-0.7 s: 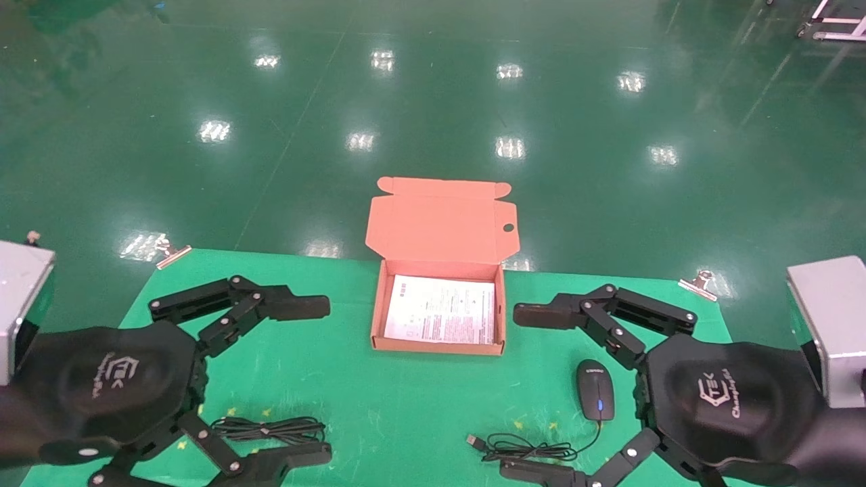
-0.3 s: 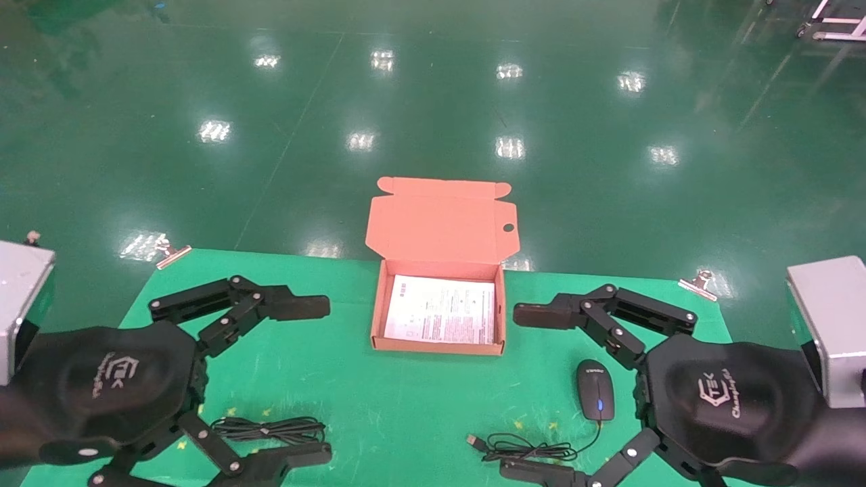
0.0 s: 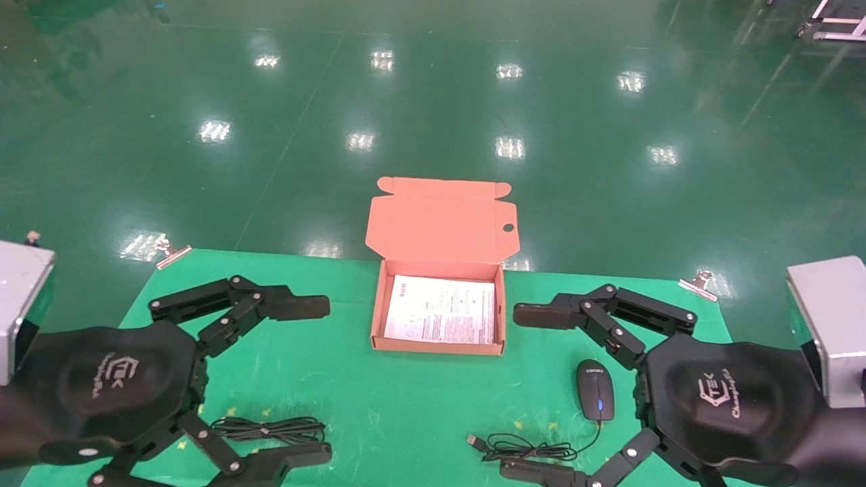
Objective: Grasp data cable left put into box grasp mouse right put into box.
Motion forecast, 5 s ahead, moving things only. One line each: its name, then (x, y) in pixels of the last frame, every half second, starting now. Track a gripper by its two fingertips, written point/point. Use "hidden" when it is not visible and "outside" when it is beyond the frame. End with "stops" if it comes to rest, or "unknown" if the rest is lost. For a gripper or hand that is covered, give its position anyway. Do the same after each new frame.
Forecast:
black coiled data cable: (268, 430) (268, 430) (268, 430) (268, 430) (268, 430) (268, 430) (268, 430) (268, 429) (269, 426) (275, 353) (309, 231)
black wired mouse: (594, 391) (594, 391) (594, 391) (594, 391) (594, 391) (594, 391) (594, 391) (594, 391) (594, 391) (595, 354) (521, 246)
robot's left gripper: (318, 441)/(319, 325) (328, 467)/(332, 372) (302, 457)/(316, 385) (274, 450)/(289, 389) (273, 456)/(279, 401) (267, 458)/(270, 406) (263, 460)/(266, 410) (266, 454)/(268, 416) (268, 444)/(270, 427) (276, 377)/(276, 370) (307, 237)/(306, 229)
robot's right gripper: (527, 447)/(531, 334) outside/(525, 393) outside/(562, 416) (603, 483)/(575, 421) outside/(562, 431) (565, 484)/(548, 428) (562, 481)/(546, 429) (558, 474)/(546, 435) (552, 462)/(548, 447) (560, 369)/(560, 365) (507, 188)/(507, 184)

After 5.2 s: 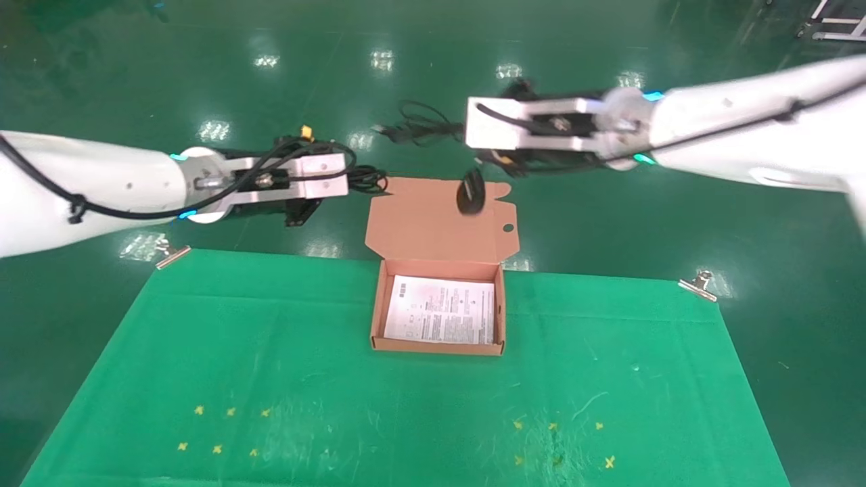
black coiled data cable: (329, 181) (323, 200) (261, 227) (276, 231) (290, 235) (311, 242) (359, 264) (407, 286) (436, 299) stops
black wired mouse: (471, 191) (464, 230) (451, 256) (442, 279) (434, 303) (427, 322) stops
robot's left gripper: (320, 209)/(320, 202) (314, 212)/(314, 205) (261, 240)/(261, 233) (250, 243)/(249, 236) (252, 244)/(252, 237) (330, 259)/(331, 252) (411, 286)/(412, 280) (421, 293)/(422, 286) (416, 271)/(418, 254) (396, 222)/(397, 186) (382, 292)/(371, 246)
robot's right gripper: (477, 152)/(477, 149) (447, 153)/(447, 150) (430, 209)/(429, 206) (410, 258)/(410, 255) (442, 290)/(443, 287) (477, 280)/(479, 271) (542, 269)/(550, 239) (568, 288)/(581, 238) (569, 259)/(585, 202) (584, 218)/(599, 156) (552, 280)/(569, 220)

